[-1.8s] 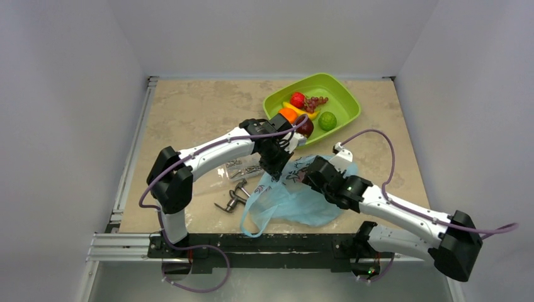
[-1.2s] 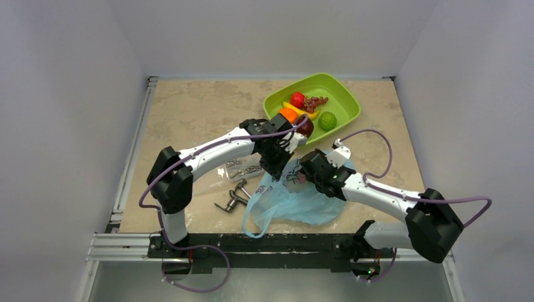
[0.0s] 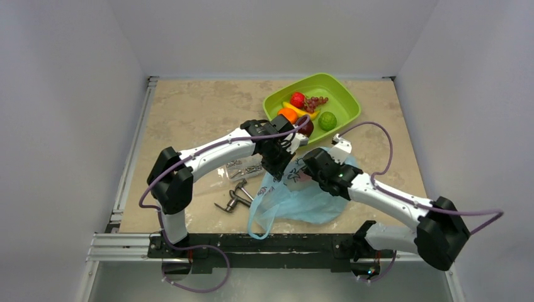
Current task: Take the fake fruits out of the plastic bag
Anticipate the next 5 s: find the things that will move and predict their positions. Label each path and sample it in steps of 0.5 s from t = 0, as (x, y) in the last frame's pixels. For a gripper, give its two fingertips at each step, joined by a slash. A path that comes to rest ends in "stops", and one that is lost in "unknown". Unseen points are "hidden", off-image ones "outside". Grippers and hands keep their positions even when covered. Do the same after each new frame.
orange-green mango: hidden hidden (314, 174) (345, 128) hidden (325, 110) stops
round green lime: (327, 121) (327, 121) (327, 121) (327, 121) (329, 121) (338, 118) stops
robot's left gripper: (281, 180)/(281, 180) (278, 178)/(278, 178) (274, 175)/(274, 175) (273, 175)/(273, 175) (273, 167)/(273, 167) (279, 165)/(279, 165) (277, 169)/(277, 169) stops
robot's right gripper: (311, 167)/(323, 172) (303, 185)/(314, 188) (310, 186)/(321, 185) (333, 134)/(348, 135) (323, 114)/(334, 116) (313, 110)/(330, 114) (328, 115)/(351, 119) (331, 162)/(346, 160) (300, 195)/(311, 197) (299, 186)/(309, 188) (313, 200)/(327, 205)

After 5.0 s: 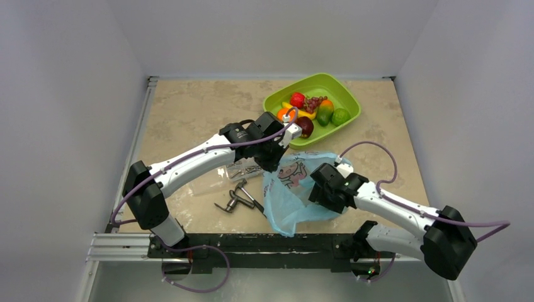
bunch of green grapes: hidden (312, 185) (309, 178) (309, 179) (309, 179) (309, 179) (309, 181) (306, 177) (302, 168) (318, 144) (337, 115)
robot's left gripper: (277, 169)/(277, 169) (277, 170)/(277, 170) (276, 170)/(276, 170) (276, 170)/(276, 170) (276, 171)/(276, 171) (276, 171)/(276, 171) (276, 171)/(276, 171) (277, 171)/(277, 171) (277, 172)/(277, 172) (280, 177)/(280, 177) (285, 186)/(287, 188)
robot's right gripper: (313, 200)/(327, 206) (294, 178)/(312, 184) (301, 172)/(315, 175) (296, 167)/(306, 169) (306, 166)/(319, 168) (306, 167)/(321, 169) (309, 174)/(322, 175) (309, 166)/(309, 166) (304, 160)/(304, 160) (322, 136)/(322, 136) (348, 106)/(348, 106)

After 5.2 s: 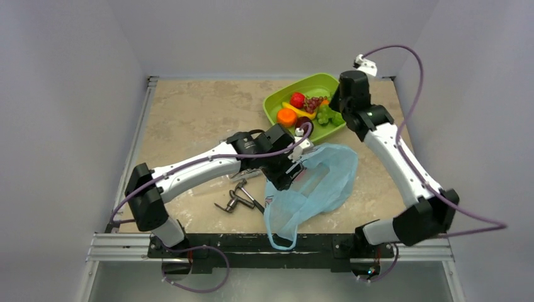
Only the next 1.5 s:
bunch of green grapes: (329, 113) (325, 112) (321, 109) (318, 104)
robot's left gripper: (278, 174)/(288, 187) (240, 136)/(262, 152) (237, 132)/(261, 148) (227, 127)/(252, 143)
robot's right gripper: (336, 97)/(336, 97) (319, 91)/(321, 91) (314, 95)/(332, 100) (338, 100)/(364, 105)

